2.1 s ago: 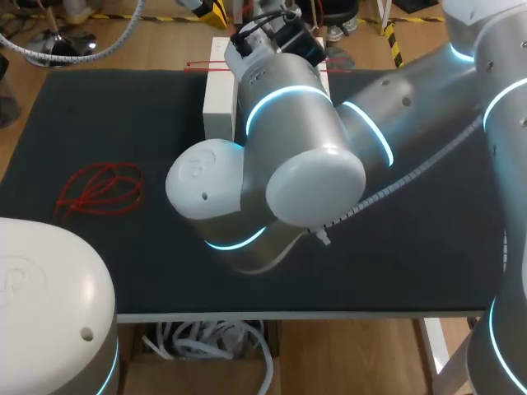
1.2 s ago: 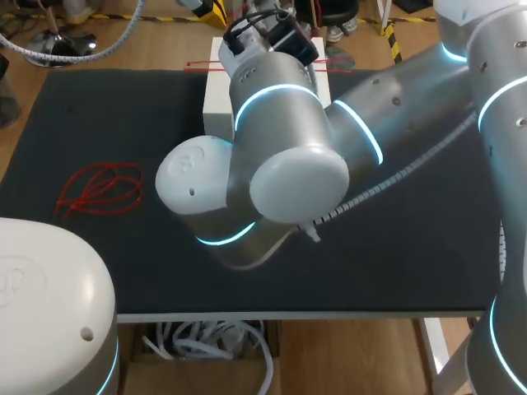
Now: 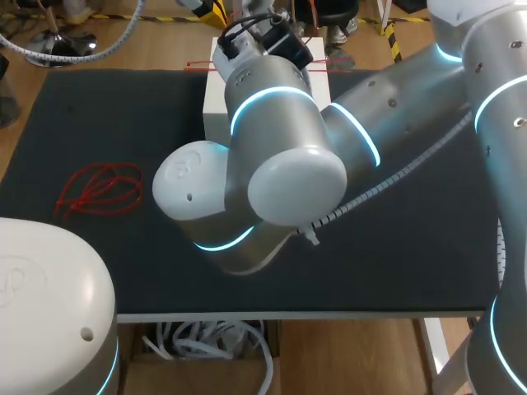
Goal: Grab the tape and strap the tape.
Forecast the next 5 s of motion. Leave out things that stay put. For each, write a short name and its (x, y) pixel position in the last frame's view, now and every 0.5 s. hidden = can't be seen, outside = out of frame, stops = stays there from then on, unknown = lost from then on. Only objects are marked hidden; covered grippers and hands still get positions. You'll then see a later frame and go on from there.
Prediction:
robot's right gripper: outside outside outside outside (254, 0) (250, 4) (246, 6) (243, 8) (243, 10) (260, 6) outside

